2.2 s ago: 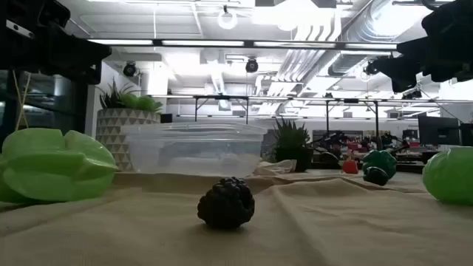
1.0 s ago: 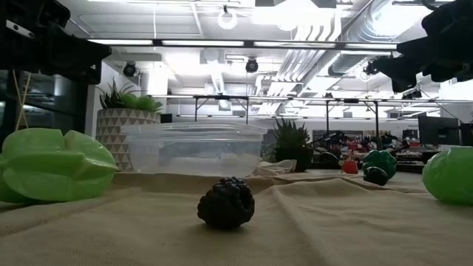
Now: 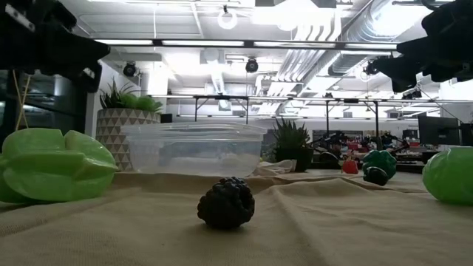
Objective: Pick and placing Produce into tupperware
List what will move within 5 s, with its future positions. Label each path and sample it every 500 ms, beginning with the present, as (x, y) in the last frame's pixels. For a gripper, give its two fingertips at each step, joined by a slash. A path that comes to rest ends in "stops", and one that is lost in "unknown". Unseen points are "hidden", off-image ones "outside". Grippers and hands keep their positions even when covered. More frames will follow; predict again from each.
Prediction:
robot's right gripper: (396, 51)/(374, 66) (394, 38)/(375, 66) (366, 50)/(365, 79) (364, 54)/(364, 82) (375, 16)/(368, 36) (381, 9)/(380, 25) (372, 26)/(380, 35) (373, 89)/(390, 91) (364, 114)/(406, 116) (358, 141)/(398, 145) (356, 153)/(396, 156)

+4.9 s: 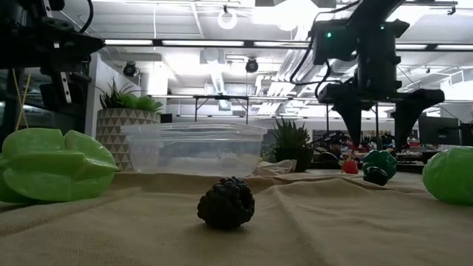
dark green bell pepper: (379, 165) (378, 164) (376, 164) (365, 158) (330, 134) (282, 87) (248, 40) (233, 11) (223, 7) (212, 35) (203, 77)
robot's right gripper: (358, 149)/(398, 152) (356, 171)/(397, 172) (364, 172)/(391, 173) (360, 169)/(385, 170) (317, 137)/(340, 142) (272, 88)/(291, 99) (237, 34)/(249, 51) (232, 1)/(237, 25) outside/(228, 19) (210, 32)/(216, 52) (201, 73)/(209, 88)

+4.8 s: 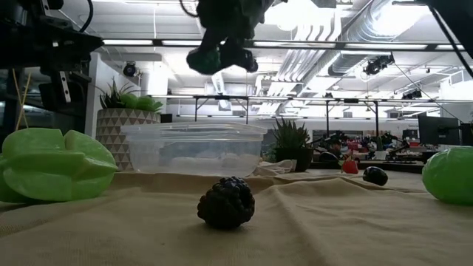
dark green bell pepper: (204, 61) (202, 101) (205, 121) (200, 135) (194, 150) (191, 158) stops
robot's left gripper: (104, 42)/(104, 42) (99, 37)/(98, 37) (96, 36)/(96, 35) (91, 31)/(91, 31) stops
robot's right gripper: (202, 56)/(209, 73) (200, 98)/(210, 112) (203, 123)/(214, 130) (195, 139)/(208, 145) (193, 144)/(208, 151) (190, 143)/(207, 151) (175, 102)/(194, 114) (188, 59)/(205, 74) (224, 67)/(244, 78) (242, 98)/(260, 103) (244, 121)/(261, 124)

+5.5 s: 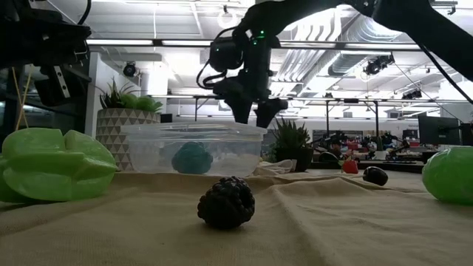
robot's right gripper: (241, 137)/(258, 140) (240, 152)/(257, 154) (242, 155)/(255, 156) (243, 157)/(256, 159) (243, 162)/(256, 163) (246, 163)/(255, 163) (250, 163)/(253, 163) (247, 144)/(249, 144) (226, 84)/(228, 85) (214, 18)/(216, 20) outside

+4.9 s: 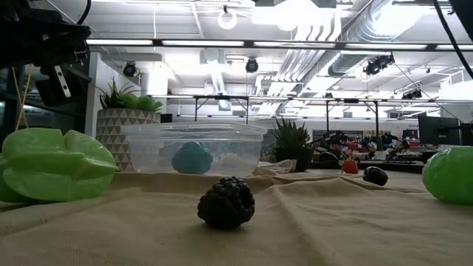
tan ginger root: hidden hidden (206, 14) (207, 43) (206, 74) (206, 97) (207, 120) (211, 120) (222, 166) stops
robot's right gripper: outside outside (200, 18)/(202, 21) (211, 39)/(211, 40) (202, 79)/(202, 80) (200, 117)/(201, 117) (207, 125)/(208, 125) (210, 125)/(213, 127) (209, 125)/(216, 127) (183, 85)/(190, 89) (192, 22)/(197, 29)

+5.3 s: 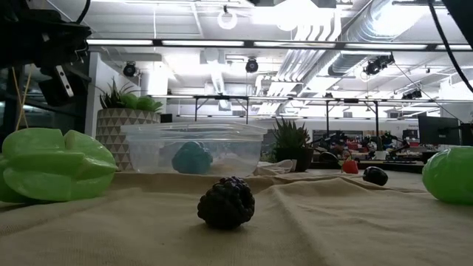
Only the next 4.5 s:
robot's left gripper: (91, 32)/(91, 32) (102, 40)/(102, 40) (110, 1)/(109, 1) outside outside outside outside stops
robot's right gripper: outside outside outside outside (341, 38)/(345, 43) (348, 69)/(356, 73) (348, 92)/(361, 94) (334, 110)/(346, 113) (344, 137)/(357, 140) (343, 152)/(358, 154)

